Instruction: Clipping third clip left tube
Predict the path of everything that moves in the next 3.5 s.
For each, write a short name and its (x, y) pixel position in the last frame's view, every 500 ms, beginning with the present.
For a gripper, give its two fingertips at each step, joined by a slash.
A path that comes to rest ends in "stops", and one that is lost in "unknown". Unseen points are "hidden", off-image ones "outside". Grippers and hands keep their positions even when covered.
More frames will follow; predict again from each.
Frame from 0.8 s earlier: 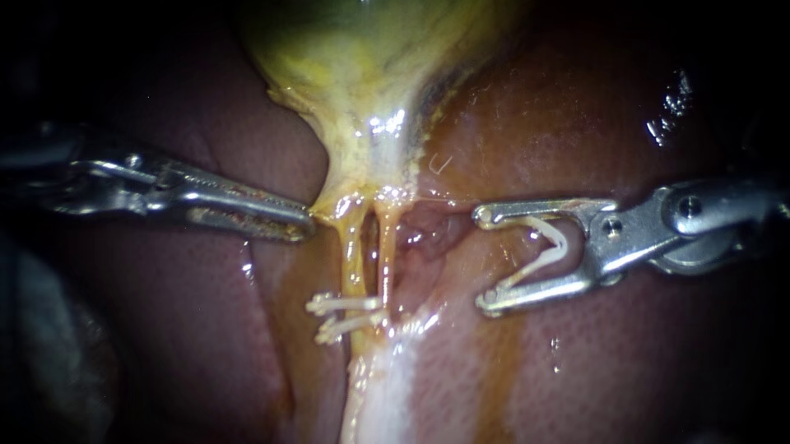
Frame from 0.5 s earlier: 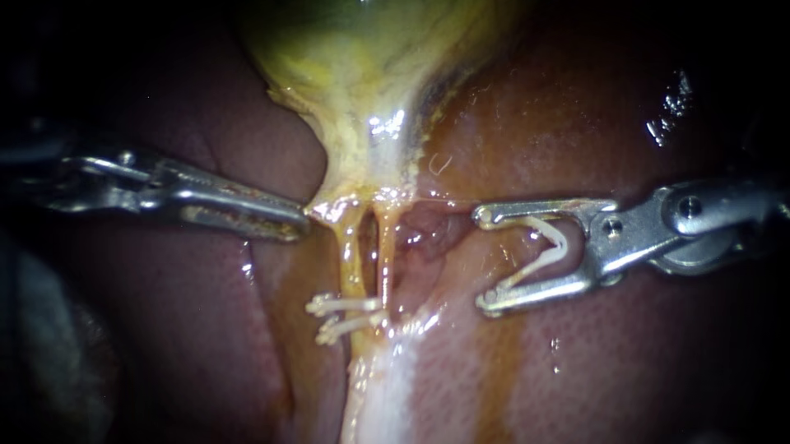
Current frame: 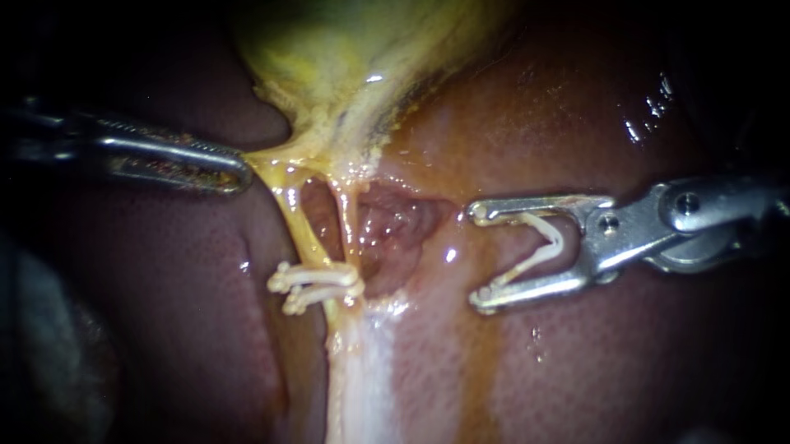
white surgical clip: (523, 252) (430, 263) (392, 250) (354, 237) (321, 225) (312, 214) (302, 203) (294, 194)
white surgical clip: (314, 276) (317, 280) (317, 280) (317, 281) (317, 279) (315, 270) (314, 260) (312, 253)
white surgical clip: (321, 296) (325, 300) (325, 300) (326, 300) (326, 298) (324, 288) (322, 279) (321, 271)
right gripper: (470, 211)/(473, 300) (375, 228)/(372, 314) (346, 218)/(335, 294) (317, 209)/(298, 274) (291, 200)/(266, 255) (275, 193)/(252, 239) (259, 186)/(237, 222) (247, 180)/(226, 210)

